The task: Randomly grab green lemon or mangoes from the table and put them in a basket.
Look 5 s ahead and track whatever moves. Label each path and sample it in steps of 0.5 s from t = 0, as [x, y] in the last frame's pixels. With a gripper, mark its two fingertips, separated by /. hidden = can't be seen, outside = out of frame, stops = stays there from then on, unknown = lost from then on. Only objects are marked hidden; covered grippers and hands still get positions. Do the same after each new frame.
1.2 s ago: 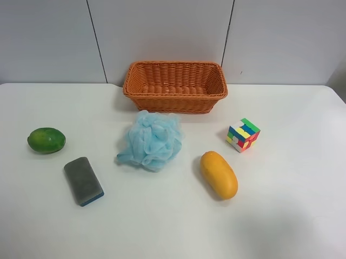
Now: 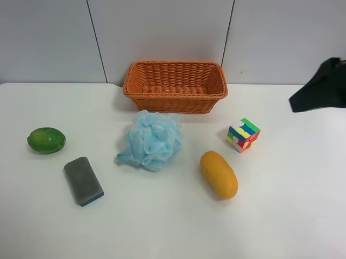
yellow mango: [219, 175] [219, 175] [219, 175] [219, 175] [219, 175] [219, 175] [217, 150] [211, 86] [207, 66] [204, 70] [199, 76]
black robot gripper: [292, 112]/[290, 99] [219, 147]/[238, 141] [214, 164]/[239, 153] [209, 181]/[240, 166] [207, 191]/[241, 174] [209, 191]/[239, 176] [209, 165]/[233, 153] [201, 103]/[227, 94] [196, 81]/[222, 74] [194, 83]/[217, 77] [190, 84]/[215, 78]

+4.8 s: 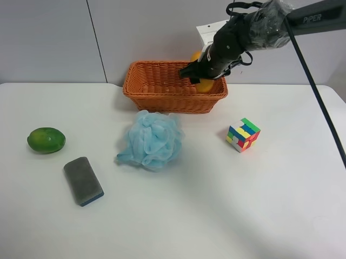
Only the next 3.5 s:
yellow mango: [202, 72] [195, 82] [191, 85] [194, 84] stops
black robot gripper: [193, 84]/[215, 79] [186, 84]/[215, 78] [195, 70]/[222, 63] [227, 34]/[253, 16] outside outside outside outside

